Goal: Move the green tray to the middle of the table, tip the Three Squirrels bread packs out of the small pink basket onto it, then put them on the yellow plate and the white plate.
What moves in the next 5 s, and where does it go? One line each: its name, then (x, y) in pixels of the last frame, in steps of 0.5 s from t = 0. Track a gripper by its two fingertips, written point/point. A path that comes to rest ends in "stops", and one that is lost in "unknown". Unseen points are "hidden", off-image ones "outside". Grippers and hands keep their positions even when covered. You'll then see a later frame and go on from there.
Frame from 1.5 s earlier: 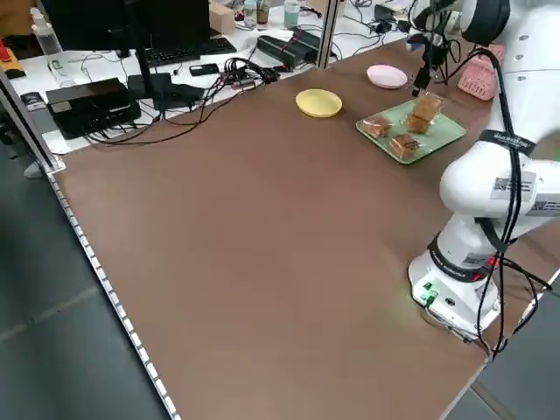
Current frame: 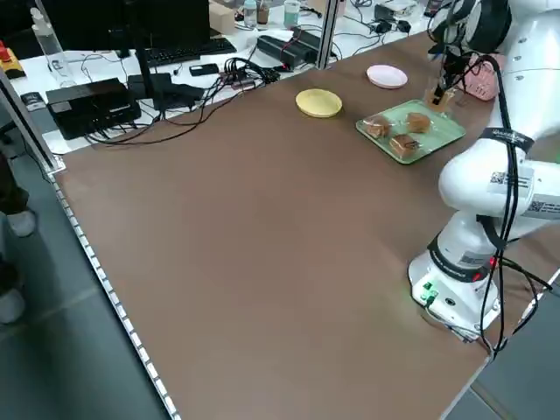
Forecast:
golden wrapped bread pack: (439, 99) (441, 104) (443, 108) stops
left gripper: (434, 103)/(441, 95) (436, 108)/(443, 100) (438, 113)/(445, 105) (439, 116)/(446, 108) (440, 116)/(447, 108) (440, 116)/(447, 108) (440, 101)/(449, 93) (430, 99)/(442, 93) (417, 101)/(432, 97) (415, 108)/(431, 105) (414, 115)/(430, 113)

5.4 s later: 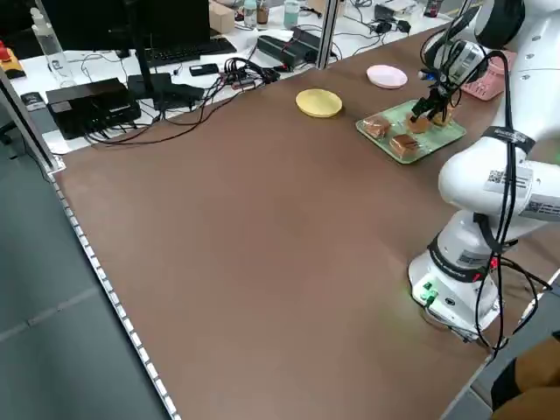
small brown wrapped bread pack: (418, 123) (414, 118) (411, 113) (407, 108) (409, 107) (412, 107) (413, 106) (414, 106) stops
left gripper: (412, 121)/(430, 119) (408, 115)/(424, 114) (405, 110)/(417, 109) (401, 105)/(411, 104) (403, 105)/(413, 103) (406, 105)/(415, 103) (407, 104)/(417, 101) (409, 103)/(418, 100) (410, 103)/(419, 98) (408, 95)/(417, 90) (399, 85)/(410, 79)

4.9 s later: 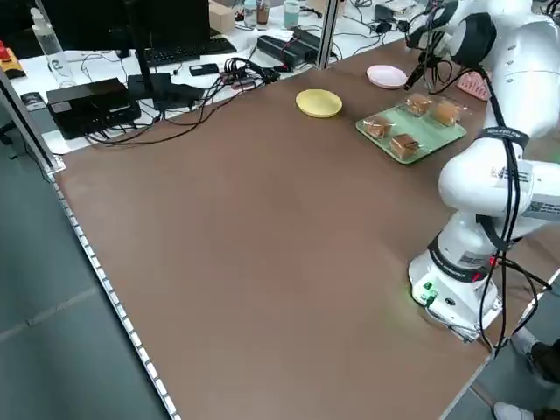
left gripper: (405, 88)/(416, 81) (373, 73)/(386, 69) (341, 58)/(357, 58) (327, 50)/(346, 49) (317, 44)/(339, 41) (307, 38)/(333, 33) (321, 73)/(346, 66) (349, 105)/(370, 97) (374, 124)/(391, 116) (367, 125)/(383, 120) (368, 126)/(382, 119)
right gripper: outside outside outside outside outside (460, 21)/(474, 18) (446, 37)/(461, 34) (434, 51)/(449, 49) (425, 60)/(440, 59) (419, 68)/(434, 69) (416, 77)/(432, 79)

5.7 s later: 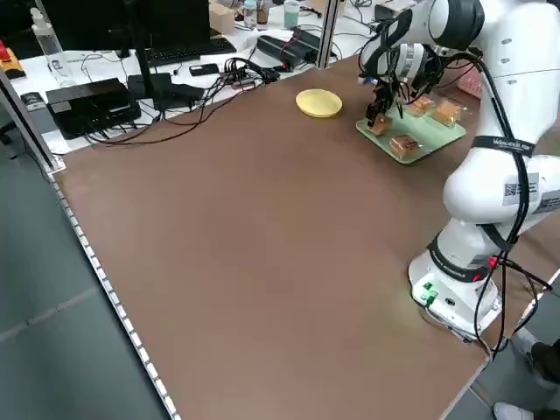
small brown wrapped bread pack: (418, 104) (419, 105) (421, 106) hidden hidden hidden hidden (388, 72) stops
brown wrapped bread pack: (379, 124) (356, 109) (334, 93) (327, 94) (324, 100) stops
left gripper: (370, 126)/(381, 119) (347, 110)/(357, 103) (324, 95)/(334, 88) (318, 94)/(328, 88) (317, 97)/(326, 91) (345, 107)/(358, 102) (373, 118)/(390, 112) (401, 128)/(422, 123) (399, 135)/(421, 130) (398, 141)/(419, 136) (396, 145)/(418, 141)
right gripper: (411, 90)/(428, 93) (411, 97)/(427, 97) (410, 104)/(427, 101) (409, 85)/(424, 83) (408, 60)/(420, 60) (400, 62)/(412, 64) (392, 64)/(405, 68) (384, 66)/(397, 72) (398, 51)/(413, 55) (413, 51)/(429, 55) (430, 77)/(445, 81)

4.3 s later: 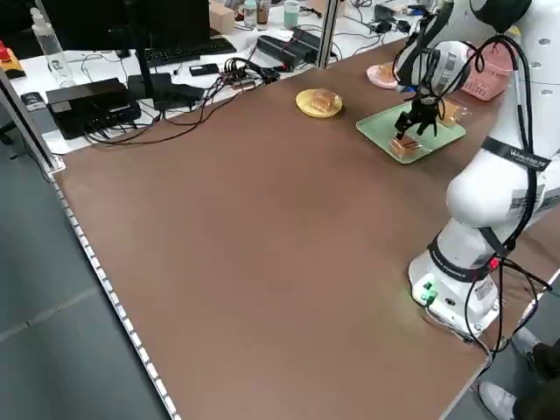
golden wrapped bread pack: (447, 112) (447, 112) (447, 112) (448, 113) (448, 111) (442, 99) (436, 86) (431, 76) hidden hidden hidden
dark-topped wrapped bread pack: (404, 145) (404, 146) (404, 146) (404, 146) (399, 141) (375, 120) (352, 98) (333, 82) (329, 87) (325, 92) (325, 94)
left gripper: (398, 139)/(420, 134) (397, 143)/(418, 139) (396, 148)/(417, 144) (396, 148)/(412, 143) (392, 144)/(404, 138) (370, 123)/(381, 116) (348, 101)/(357, 94) (329, 84)/(338, 77) (325, 87)/(334, 81) (321, 91)/(330, 85) (320, 93)/(329, 87)
right gripper: (407, 41)/(423, 45) (423, 67)/(439, 70) (439, 93)/(455, 96) (442, 101)/(455, 103) (442, 105)/(454, 106) (435, 93)/(447, 94) (428, 81)/(440, 82) (419, 70)/(432, 72) (408, 64)/(420, 66) (396, 58)/(408, 60) (394, 58)/(406, 60)

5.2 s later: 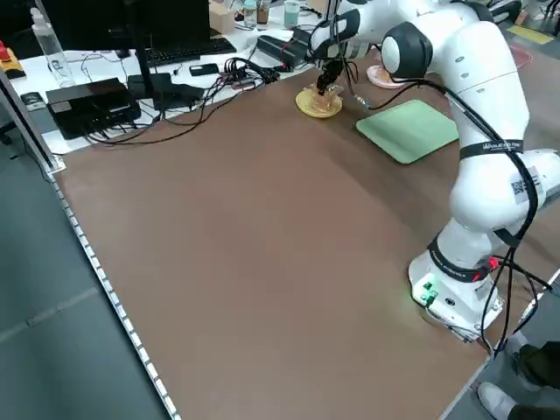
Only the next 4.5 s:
left gripper: (319, 94)/(329, 87) (319, 96)/(329, 89) (319, 94)/(331, 87) (320, 79)/(334, 73) (321, 63)/(337, 58) (319, 49)/(338, 44) (313, 36)/(333, 31) (307, 23)/(328, 17) (303, 15)/(327, 8) (304, 13)/(330, 5)
right gripper: (394, 58)/(405, 60) (392, 59)/(404, 61) (391, 60)/(402, 62) (388, 61)/(400, 62) (386, 63)/(398, 61) (384, 64)/(397, 61) outside outside outside outside

